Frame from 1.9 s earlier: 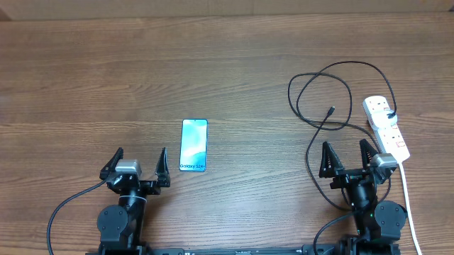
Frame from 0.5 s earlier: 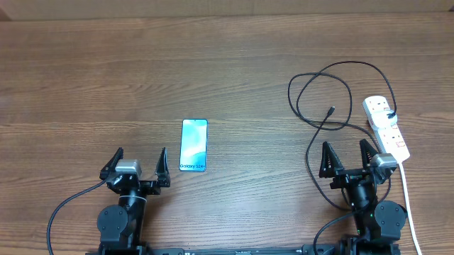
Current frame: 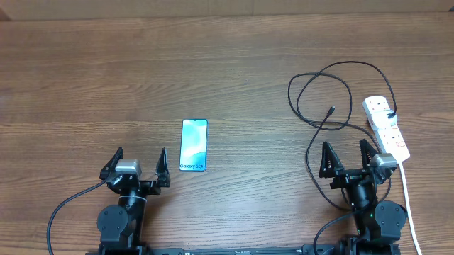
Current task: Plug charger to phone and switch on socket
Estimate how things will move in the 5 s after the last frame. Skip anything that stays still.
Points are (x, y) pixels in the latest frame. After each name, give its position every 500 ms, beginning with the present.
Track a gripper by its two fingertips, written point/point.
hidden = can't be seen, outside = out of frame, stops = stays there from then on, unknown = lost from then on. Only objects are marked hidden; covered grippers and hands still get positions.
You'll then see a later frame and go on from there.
robot's left gripper: (123, 150)/(161, 150) (123, 150)/(161, 150) (123, 149)/(161, 150) (137, 148)/(173, 155) (119, 132)/(161, 137) (124, 99)/(168, 100) (167, 92)/(207, 94) (161, 124)/(199, 121) (150, 135)/(194, 131) (138, 143)/(181, 132) (160, 136)/(199, 136)

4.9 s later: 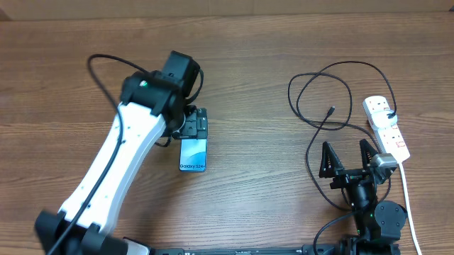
robot's left gripper: (158, 133)/(197, 131) (168, 141)/(203, 143) (174, 143)/(207, 145) (175, 144)/(208, 148) (178, 143)/(210, 145) (179, 148)/(211, 149) (184, 150)/(210, 150) (181, 150)/(213, 149) (189, 149)/(208, 149) (188, 149)/(208, 149) (188, 142)/(208, 142)

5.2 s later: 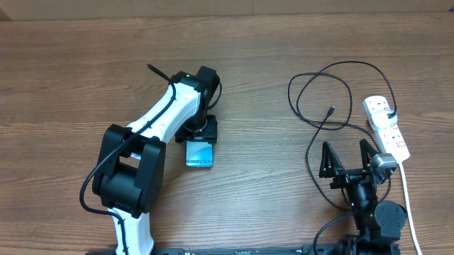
blue-screen Galaxy smartphone: (200, 140) (204, 144) (208, 147) (213, 149) (216, 147) (218, 145) (220, 141) (222, 138) (223, 134) (219, 131) (219, 132)
robot's left gripper: (189, 144)/(209, 144) (193, 145)/(215, 143) (199, 151)/(221, 147) (207, 157)/(227, 147) (210, 155)/(230, 145) (211, 153)/(231, 142) (213, 147)/(232, 137) (215, 143)/(234, 134) (215, 140)/(234, 131) (211, 138)/(230, 130) (210, 139)/(229, 132)

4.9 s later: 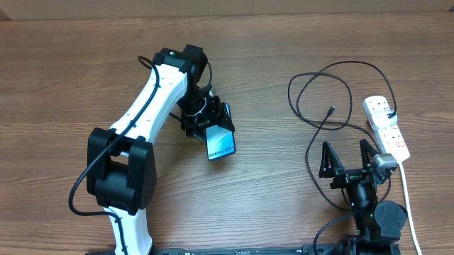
blue-screen Galaxy smartphone: (219, 132) (219, 132) (219, 131) (221, 128) (224, 125) (229, 123) (233, 120) (236, 119) (236, 118) (241, 120) (244, 121)
robot's left gripper: (210, 139)/(229, 131) (210, 139)/(229, 132) (211, 138)/(230, 129) (211, 137)/(230, 127) (223, 131)/(239, 117) (230, 128)/(245, 112) (231, 127)/(246, 111) (232, 125)/(247, 109) (229, 124)/(244, 109) (236, 125)/(252, 111) (239, 127)/(255, 112)
robot's right gripper: (327, 143)/(361, 141) (327, 143)/(361, 140) (302, 162)/(315, 153) (299, 164)/(312, 171) (295, 156)/(307, 170) (279, 140)/(299, 144) (247, 127)/(271, 129) (239, 121)/(256, 125) (240, 120)/(254, 124) (240, 121)/(252, 124) (242, 121)/(250, 123)

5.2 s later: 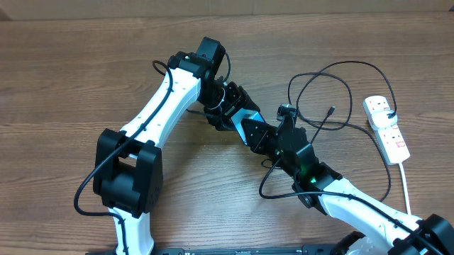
blue-screen Galaxy smartphone: (245, 121) (245, 121) (245, 121) (245, 122) (241, 123) (223, 130) (209, 128) (209, 134) (209, 131) stops
robot's left gripper: (239, 127)/(255, 112) (240, 127)/(256, 112) (240, 127)/(256, 112) (238, 129)/(259, 110) (229, 129)/(255, 107) (136, 105)/(165, 82) (87, 126)/(120, 97) (148, 140)/(166, 106) (166, 145)/(178, 112) (193, 137)/(205, 110) (191, 137)/(204, 111)
robot's right gripper: (244, 122)/(250, 124) (246, 124)/(250, 125) (248, 124)/(249, 125) (247, 125)/(248, 126) (245, 129)/(245, 129) (230, 135)/(230, 135) (219, 135)/(219, 135) (220, 139)/(220, 139) (219, 133)/(219, 133) stops

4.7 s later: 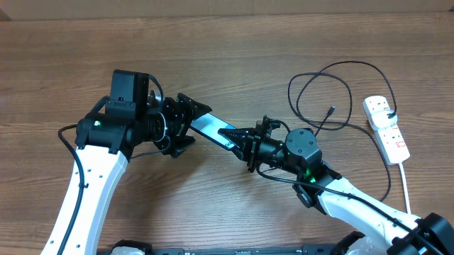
blue-screen Galaxy smartphone: (211, 130) (213, 129) (214, 129) (215, 127) (216, 125) (216, 122) (215, 119) (197, 129) (184, 137) (191, 133) (194, 131)
robot's left gripper: (195, 139)/(207, 112) (191, 136)/(203, 110) (196, 134)/(204, 116) (207, 129)/(213, 115) (210, 124)/(214, 115) (213, 119)/(214, 117) (213, 116)/(213, 116) (189, 117)/(190, 117) (183, 134)/(183, 134) (195, 125)/(195, 125) (195, 125)/(195, 125)
robot's right gripper: (220, 134)/(220, 134) (220, 134)/(220, 134) (220, 135)/(220, 136) (220, 133)/(220, 133) (221, 131)/(221, 131) (222, 127)/(222, 127) (223, 122)/(220, 141) (230, 125)/(241, 145) (252, 122)/(280, 136) (326, 90)/(351, 109) (324, 104)/(343, 115)

